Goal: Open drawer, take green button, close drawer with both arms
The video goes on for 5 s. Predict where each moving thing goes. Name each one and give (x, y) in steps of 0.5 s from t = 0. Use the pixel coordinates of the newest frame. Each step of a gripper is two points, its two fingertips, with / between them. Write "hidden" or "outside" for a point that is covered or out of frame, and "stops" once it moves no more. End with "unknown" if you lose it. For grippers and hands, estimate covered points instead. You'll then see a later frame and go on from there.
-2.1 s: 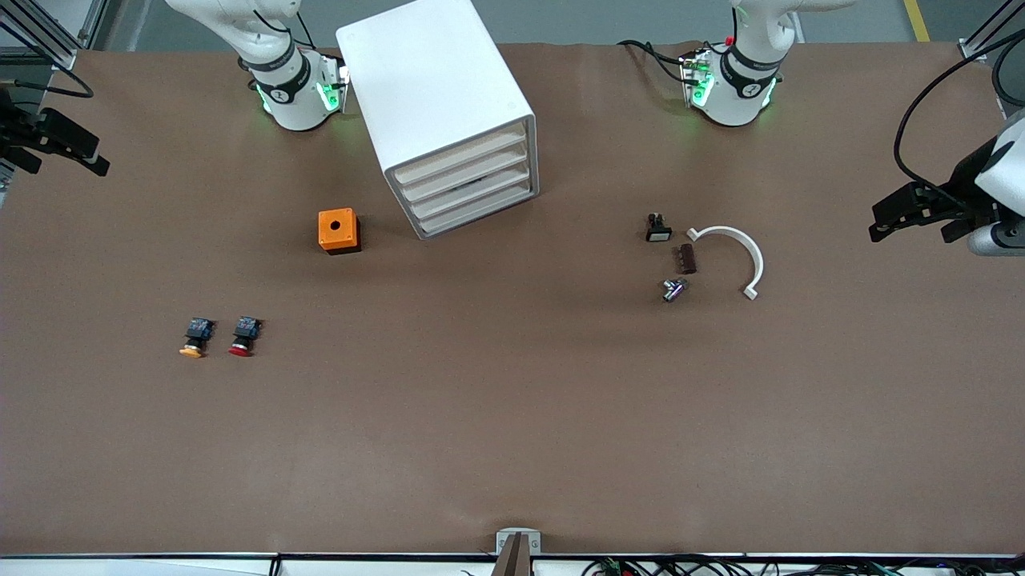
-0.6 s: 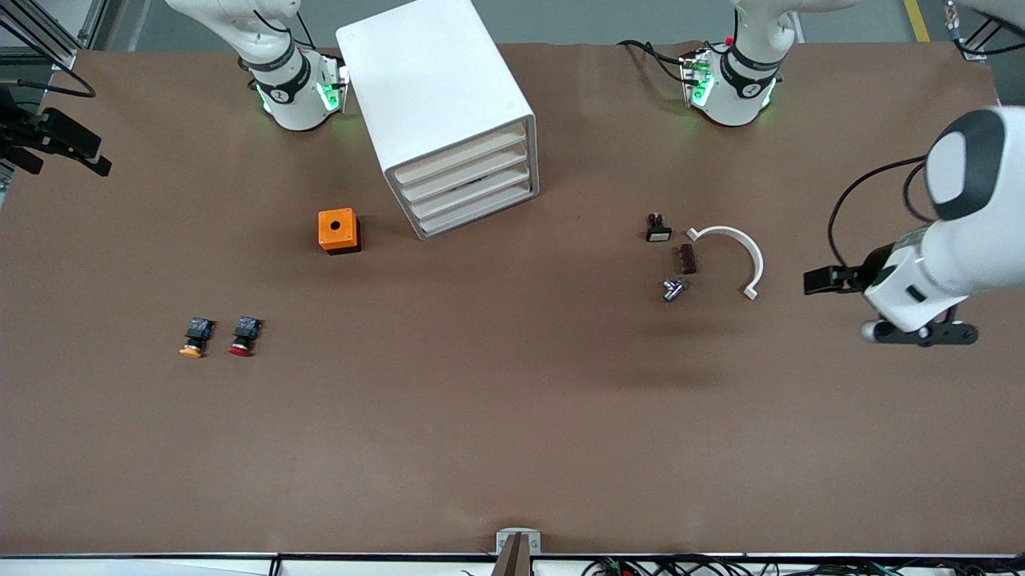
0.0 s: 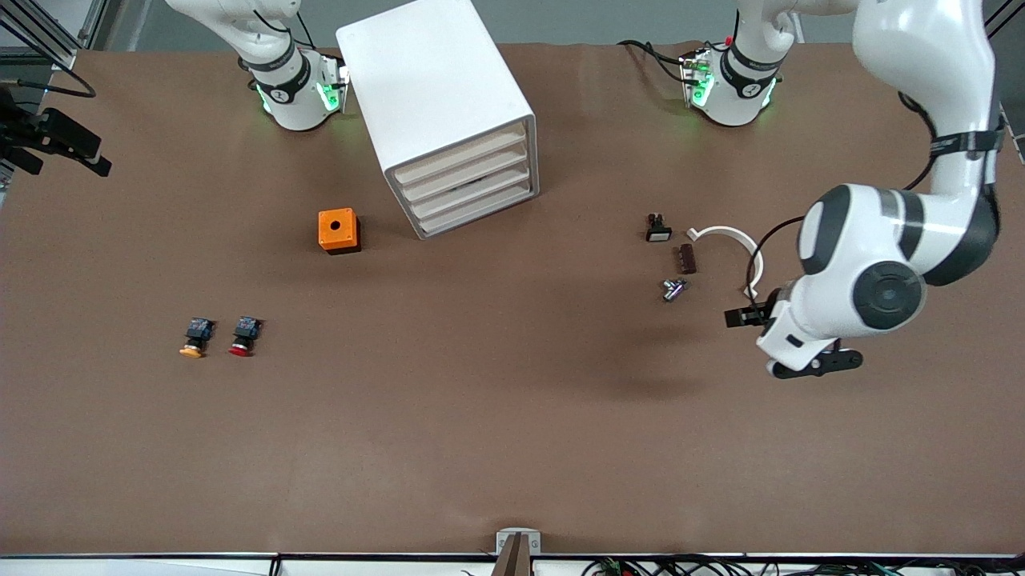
robot's left gripper: (737, 318)/(787, 309) (689, 321)/(732, 298) (624, 307)/(657, 274) (585, 306)/(605, 263) (558, 294)/(568, 250) (545, 282)/(548, 244) (528, 248)/(529, 216) (516, 226)/(516, 203) (514, 202)/(514, 190) (518, 200)/(517, 189) (514, 188)/(514, 177)
robot's right gripper: (43, 169)/(106, 171) (44, 168)/(108, 170) (77, 205)/(134, 208) (76, 221)/(130, 225) (74, 221)/(127, 226) (88, 220)/(139, 230) (107, 219)/(157, 232) (112, 215)/(159, 232) (154, 213)/(200, 234) (235, 212)/(275, 244) (230, 214)/(264, 253)

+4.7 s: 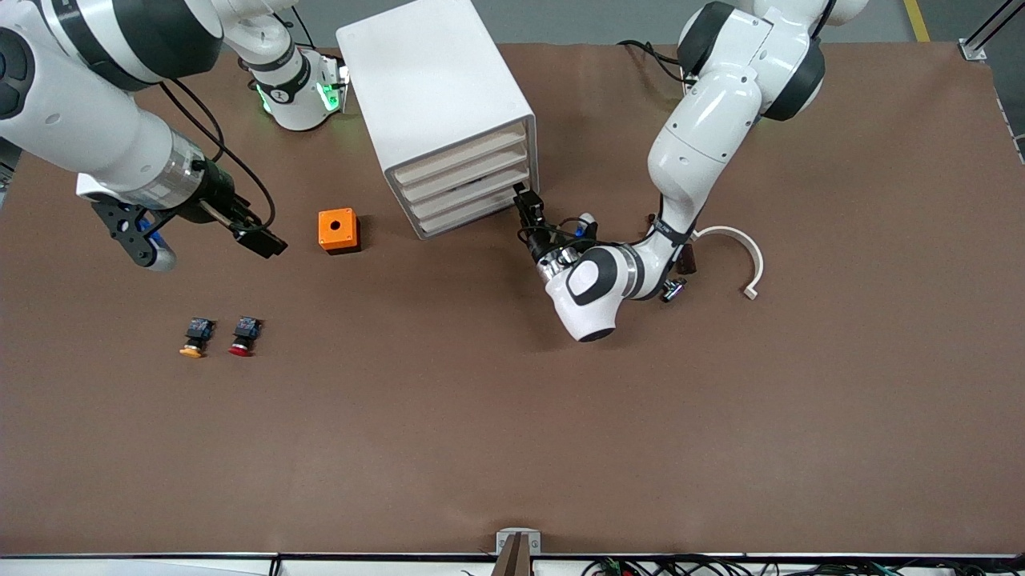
white drawer: (450, 146) (450, 146) (451, 147) (451, 149) (452, 151) (458, 166) (464, 181) (467, 187) (470, 194) stops
green push button: hidden hidden hidden hidden (471, 183) (477, 198) (482, 213) (485, 220) (487, 227) stops
robot's left gripper: (516, 196)/(516, 185) (514, 184)/(514, 173) (512, 179)/(512, 167) (512, 177)/(511, 168) (514, 182)/(514, 178) (522, 206)/(522, 201) (529, 221)/(528, 216) (534, 235)/(534, 229) (534, 247)/(534, 232) (538, 270)/(546, 238) (558, 292)/(578, 253)
robot's right gripper: (247, 209)/(282, 247) (229, 215)/(263, 255) (244, 218)/(269, 264) (281, 224)/(301, 272) (304, 221)/(327, 267) (309, 221)/(332, 267) (347, 217)/(371, 263) (409, 216)/(433, 259) (469, 209)/(492, 247) (482, 210)/(504, 247) (487, 214)/(508, 251)

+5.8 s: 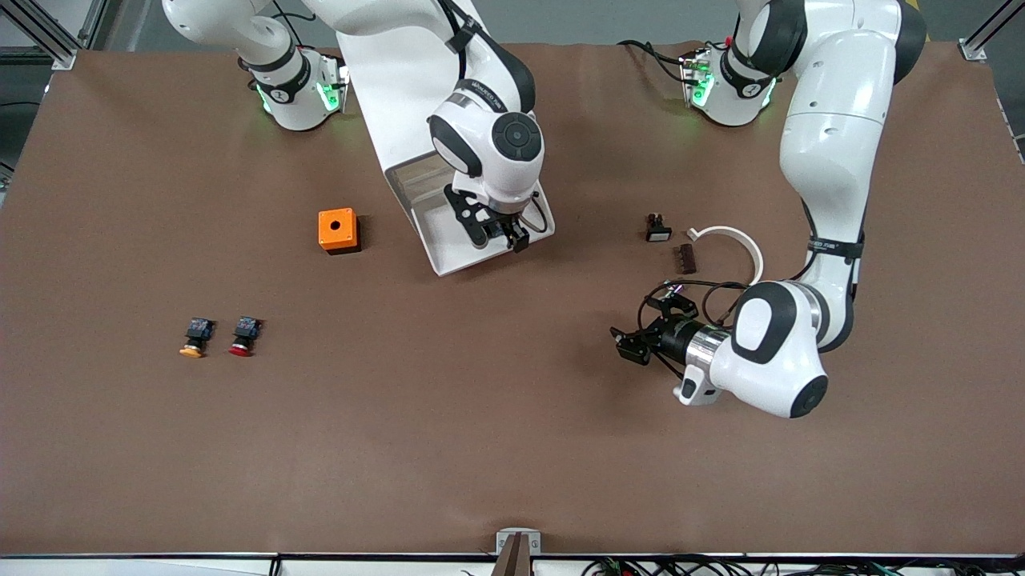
green push button: (489, 230) (489, 230) (489, 230) (489, 230) (489, 230) (486, 235) (482, 242) (479, 250) (438, 273) (374, 305) (309, 338)
robot's left gripper: (613, 330)/(644, 301) (635, 366)/(670, 340) (640, 383)/(676, 357) (644, 394)/(681, 368) (648, 394)/(686, 369) (650, 395)/(687, 369) (651, 395)/(689, 370) (641, 388)/(684, 367) (607, 369)/(652, 352) (595, 361)/(635, 338) (562, 348)/(603, 327)
robot's right gripper: (488, 208)/(510, 244) (486, 206)/(507, 241) (486, 205)/(507, 240) (485, 204)/(507, 240) (485, 205)/(506, 239) (488, 210)/(503, 236) (491, 216)/(501, 232) (491, 227)/(501, 244) (430, 273)/(445, 288) (347, 326)/(365, 335) (294, 334)/(313, 338)

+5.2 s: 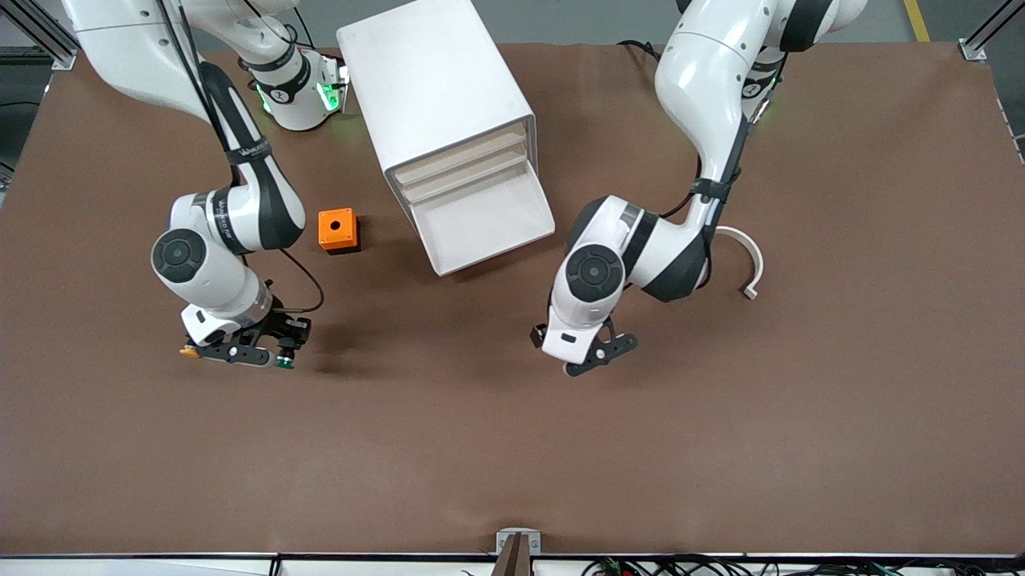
white drawer: (471, 197) (471, 197) (471, 197) (471, 197) (471, 197) (466, 185) (460, 171) (455, 157) (450, 146) stops
robot's left gripper: (549, 340)/(589, 320) (522, 320)/(563, 304) (498, 297)/(540, 285) (487, 284)/(529, 274) (475, 270)/(516, 262) (467, 257)/(508, 250) (455, 240)/(495, 233) (443, 222)/(483, 214) (440, 215)/(479, 207) (440, 218)/(479, 211) (452, 251)/(493, 239)
robot's right gripper: (283, 337)/(302, 340) (266, 332)/(285, 334) (271, 326)/(289, 329) (274, 322)/(296, 325) (258, 313)/(300, 319) (210, 302)/(258, 306) (113, 263)/(170, 265) (54, 232)/(117, 234) (39, 222)/(101, 225) (29, 206)/(92, 211) (6, 167)/(72, 172)

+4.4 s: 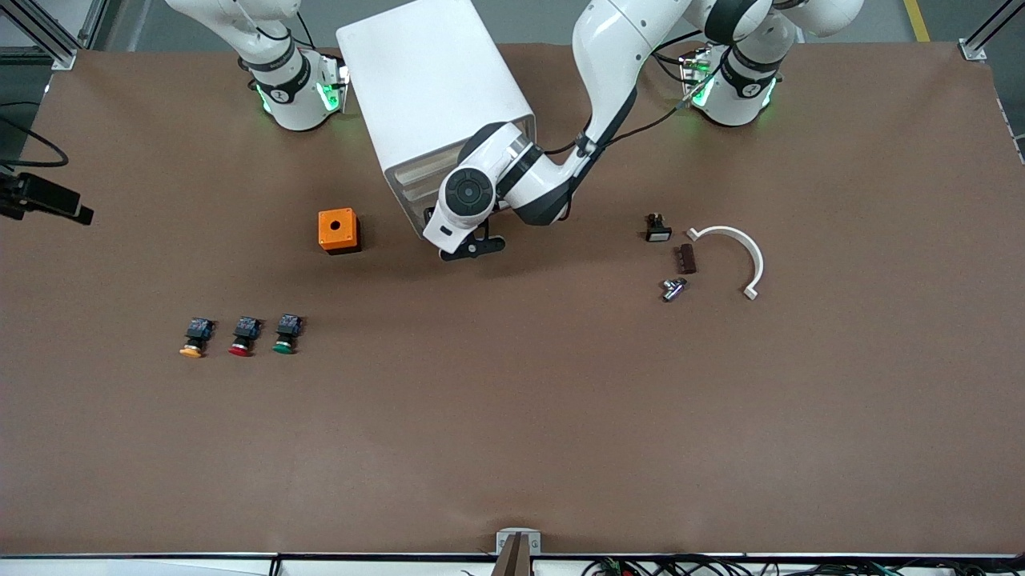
robot's left gripper: (440, 216)/(479, 209) (449, 244)/(490, 233) (478, 281)/(520, 265) (529, 304)/(570, 284) (600, 327)/(639, 300) (651, 348)/(689, 318) (718, 308)/(767, 292) (775, 273)/(828, 266) (815, 244)/(866, 242) (835, 236)/(889, 233) (865, 240)/(922, 237)
robot's right gripper: (25, 215)/(88, 220) (7, 169)/(73, 174) (23, 161)/(86, 165) (14, 152)/(78, 155) outside/(60, 155) outside/(62, 158) outside/(67, 154) (2, 146)/(71, 150) stops

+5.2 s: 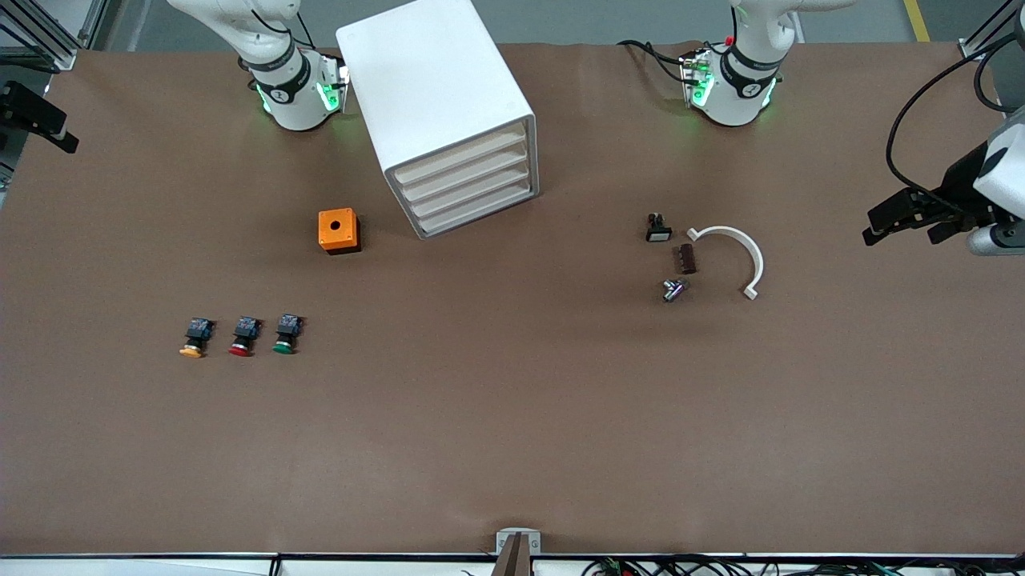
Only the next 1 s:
robot's left gripper: (867, 241)/(927, 238) (887, 240)/(952, 238) (887, 231)/(953, 230)

